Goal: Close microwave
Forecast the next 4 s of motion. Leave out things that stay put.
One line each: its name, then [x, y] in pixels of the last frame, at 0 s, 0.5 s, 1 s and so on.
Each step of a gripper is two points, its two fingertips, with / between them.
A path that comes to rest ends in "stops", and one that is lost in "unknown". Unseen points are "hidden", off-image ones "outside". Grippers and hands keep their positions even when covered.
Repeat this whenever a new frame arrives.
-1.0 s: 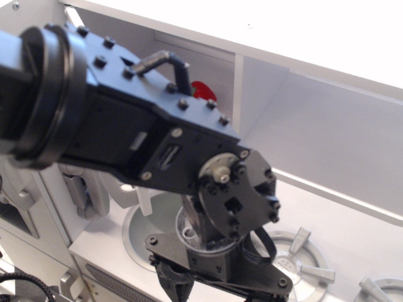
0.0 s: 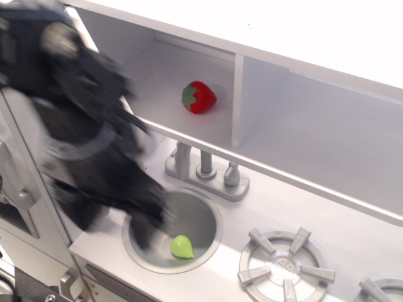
white microwave door: [110, 111] [110, 111] [110, 111] [113, 110] [129, 104] [147, 91] [155, 82] [157, 80] [157, 79]
black robot gripper: [84, 228]/[144, 247] [16, 170]/[75, 177] [0, 130]/[54, 130] [38, 130]/[98, 124] [75, 121]/[133, 113] [112, 115]/[169, 107] [136, 115]/[192, 106] [131, 107]/[188, 99] [115, 98]/[175, 89]

